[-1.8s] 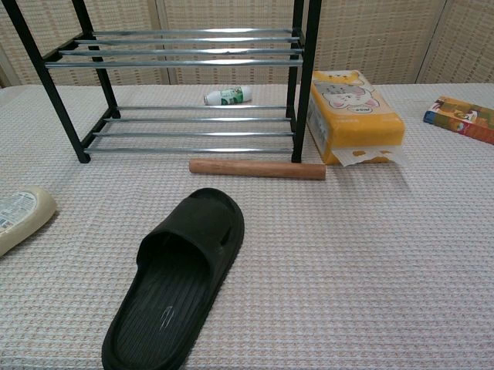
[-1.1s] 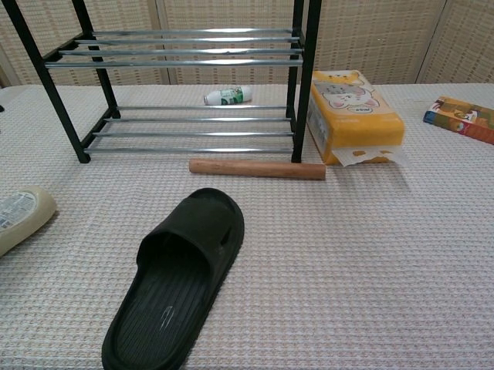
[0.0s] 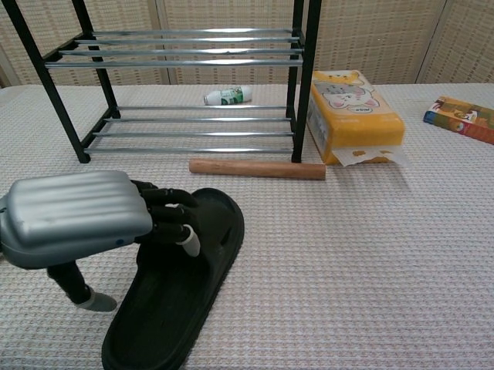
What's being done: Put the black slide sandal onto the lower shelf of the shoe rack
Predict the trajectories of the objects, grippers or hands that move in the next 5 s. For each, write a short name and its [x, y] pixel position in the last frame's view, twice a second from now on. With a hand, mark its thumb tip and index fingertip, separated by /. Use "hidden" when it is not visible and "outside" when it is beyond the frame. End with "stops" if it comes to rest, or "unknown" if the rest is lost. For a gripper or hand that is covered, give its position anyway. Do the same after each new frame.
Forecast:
black slide sandal: [175, 277] [171, 248] [170, 236] [170, 236] [170, 236] [178, 233] [179, 232] [180, 231] [183, 230] [192, 233] [187, 217]
silver five-fingered robot hand: [113, 305]/[194, 254] [121, 265]/[190, 217] [125, 243]/[197, 191] [118, 246]/[197, 208] [123, 250]/[206, 227] [141, 241]/[226, 227] [148, 234]/[228, 223] [150, 230]/[228, 218] [153, 230]/[224, 220] [160, 235]/[232, 224] [151, 220]/[222, 199]

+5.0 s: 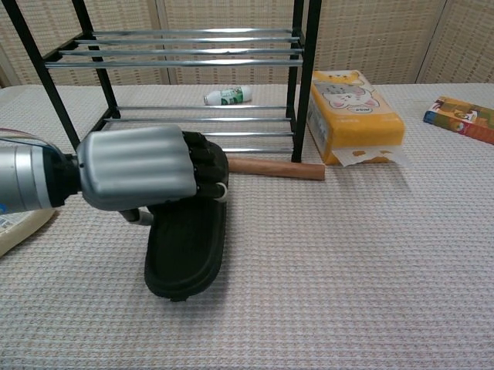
black slide sandal: [187, 217] [195, 177] [195, 160] [192, 147] [189, 141] [190, 138] [190, 140] [190, 140] [190, 140] [187, 133] [184, 125]
silver five-fingered robot hand: [151, 220]/[222, 199] [162, 180]/[230, 160] [164, 162]/[226, 142] [163, 150]/[220, 129] [157, 145]/[218, 122] [153, 148]/[224, 116] [157, 177]/[231, 147] [159, 205]/[227, 181] [157, 203]/[219, 180] [157, 189]/[212, 167] [155, 182]/[206, 156]

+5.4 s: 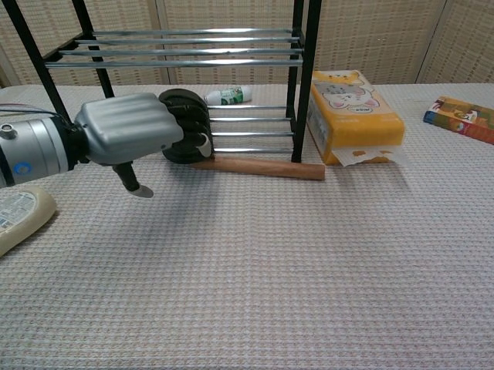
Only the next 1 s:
silver five-fingered robot hand: [151, 194]/[208, 153] [49, 193]/[92, 128] outside

